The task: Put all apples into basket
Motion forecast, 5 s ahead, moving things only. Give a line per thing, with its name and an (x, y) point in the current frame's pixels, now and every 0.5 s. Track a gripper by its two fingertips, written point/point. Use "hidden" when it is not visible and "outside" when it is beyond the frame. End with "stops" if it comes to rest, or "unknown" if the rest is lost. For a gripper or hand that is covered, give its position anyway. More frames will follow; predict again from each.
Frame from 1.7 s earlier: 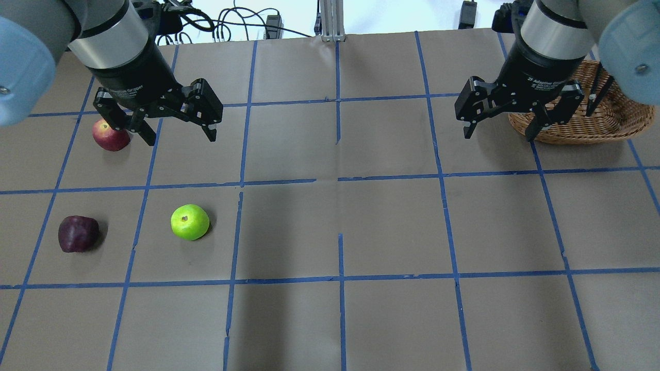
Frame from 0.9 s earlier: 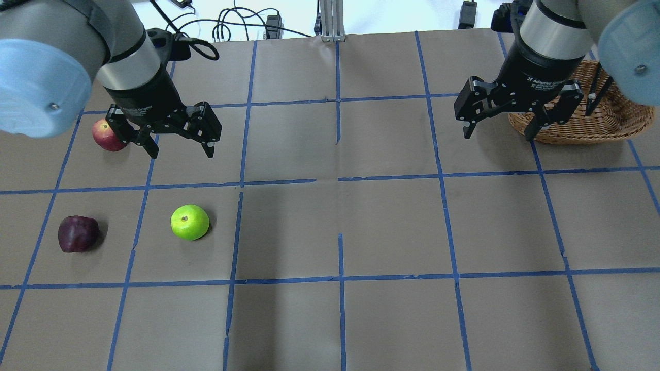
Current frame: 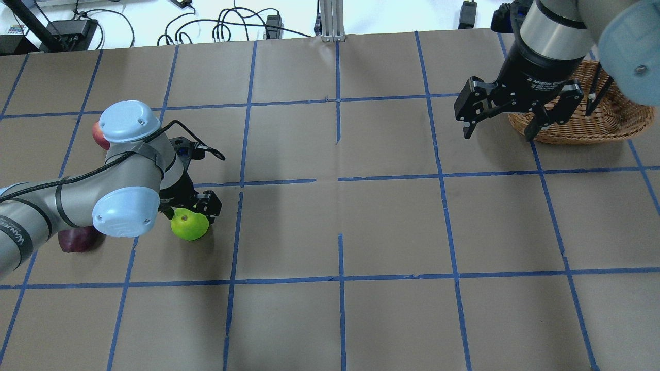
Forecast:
green apple: (190, 222) (190, 222) (188, 220) (185, 216) (185, 210) (251, 190) (321, 174) (331, 168) (339, 162) stops
robot's left gripper: (174, 216)/(211, 219) (172, 222)/(209, 224) (169, 222)/(205, 224) (164, 219)/(199, 220) (171, 211)/(204, 207) (231, 196)/(262, 183) (307, 184)/(332, 164) (316, 175)/(344, 152) (261, 140)/(298, 126) (144, 141)/(187, 143) (58, 183)/(97, 191)
robot's right gripper: (468, 135)/(524, 137) (467, 134)/(523, 137) (467, 135)/(522, 138) (466, 136)/(522, 139) (465, 143)/(520, 146) (467, 146)/(522, 148) (472, 147)/(527, 148) (464, 162)/(516, 163) (450, 170)/(500, 171) (380, 156)/(424, 161) (328, 150)/(368, 154)

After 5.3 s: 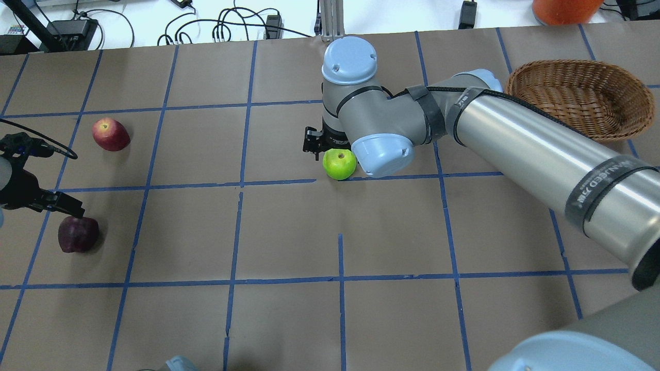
green apple: (339, 162) (339, 162) (339, 162) (345, 161) (391, 126) (515, 85) (592, 85) (602, 95) (610, 105) (617, 113) (617, 113)
dark purple apple: (78, 234) (78, 234) (77, 234) (92, 217) (160, 196) (275, 191) (321, 195) (324, 190) (327, 184) (329, 179) (329, 179)
robot's left gripper: (45, 208)/(81, 214) (61, 225)/(94, 229) (69, 230)/(100, 234) (84, 218)/(111, 220) (150, 197)/(180, 192) (264, 193)/(290, 179) (307, 197)/(333, 179) (283, 165)/(316, 145) (175, 133)/(212, 127) (98, 128)/(131, 135) (91, 125)/(121, 133)
robot's right gripper: (321, 158)/(359, 161) (328, 163)/(364, 165) (323, 155)/(359, 157) (328, 160)/(362, 162) (373, 124)/(406, 129) (496, 78)/(535, 81) (577, 88)/(616, 86) (601, 104)/(637, 102) (600, 105)/(640, 101) (523, 96)/(562, 88) (404, 116)/(442, 108)

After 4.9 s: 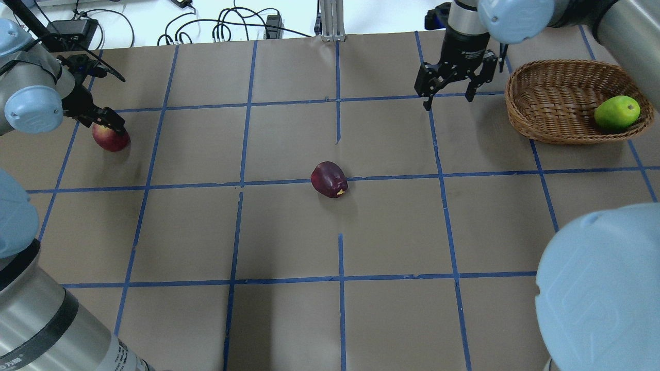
dark purple apple: (329, 179) (329, 179) (329, 179) (329, 179) (331, 178) (343, 166) (423, 128) (526, 97) (575, 93) (576, 102) (576, 106)
red apple: (111, 134) (111, 134) (111, 134) (113, 137) (139, 148) (192, 158) (263, 171) (322, 185) (328, 191) stops
robot's left gripper: (91, 125)/(121, 133) (95, 129)/(124, 136) (100, 132)/(127, 139) (103, 138)/(127, 142) (127, 151)/(155, 149) (179, 164)/(209, 156) (257, 172)/(285, 160) (317, 186)/(343, 171) (305, 177)/(340, 160) (231, 157)/(277, 147) (163, 154)/(217, 148)
robot's right gripper: (425, 110)/(464, 102) (347, 146)/(382, 134) (319, 176)/(352, 164) (315, 187)/(347, 174) (314, 191)/(346, 180) (325, 178)/(351, 169) (411, 129)/(440, 124) (514, 96)/(546, 96) (565, 99)/(597, 95) (562, 109)/(592, 107) (570, 105)/(609, 101)

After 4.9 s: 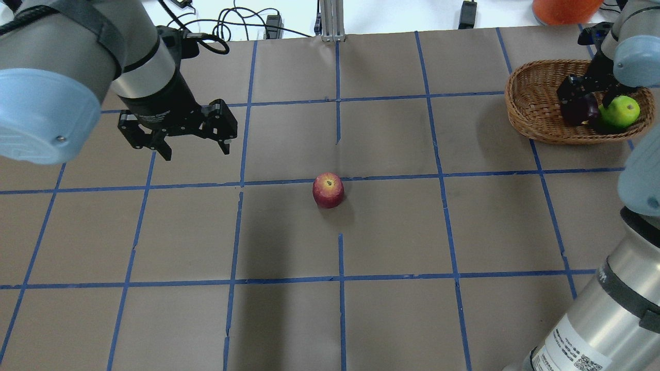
red apple: (328, 191) (328, 191) (328, 191) (328, 191) (328, 191) (328, 191) (328, 191) (329, 190) (334, 172) (400, 120) (499, 92)
robot's left gripper: (171, 155)/(223, 149) (159, 147)/(213, 140) (157, 140)/(211, 133) (150, 138)/(205, 130) stops
robot's right gripper: (567, 106)/(605, 103) (560, 91)/(600, 87) (502, 87)/(543, 83) (414, 117)/(457, 115) (352, 145)/(393, 147) (318, 168)/(356, 173) (313, 182)/(350, 188) (313, 186)/(348, 192) (317, 173)/(346, 178) (385, 114)/(416, 122) (484, 77)/(518, 80)

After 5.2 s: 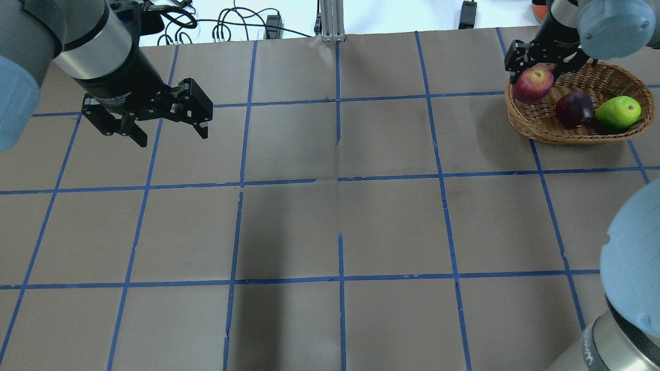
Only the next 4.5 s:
red apple: (533, 85) (561, 105) (556, 107) (546, 108) (537, 109) (537, 109) (537, 109) (537, 109) (537, 109) hidden
robot's right gripper: (513, 81)/(547, 82) (544, 101)/(576, 103) (539, 103)/(570, 106) (533, 102)/(565, 105) (547, 88)/(589, 92) (569, 85)/(626, 90) (512, 115)/(572, 118) (486, 128)/(545, 131) (466, 138)/(524, 138) (467, 145)/(526, 145)

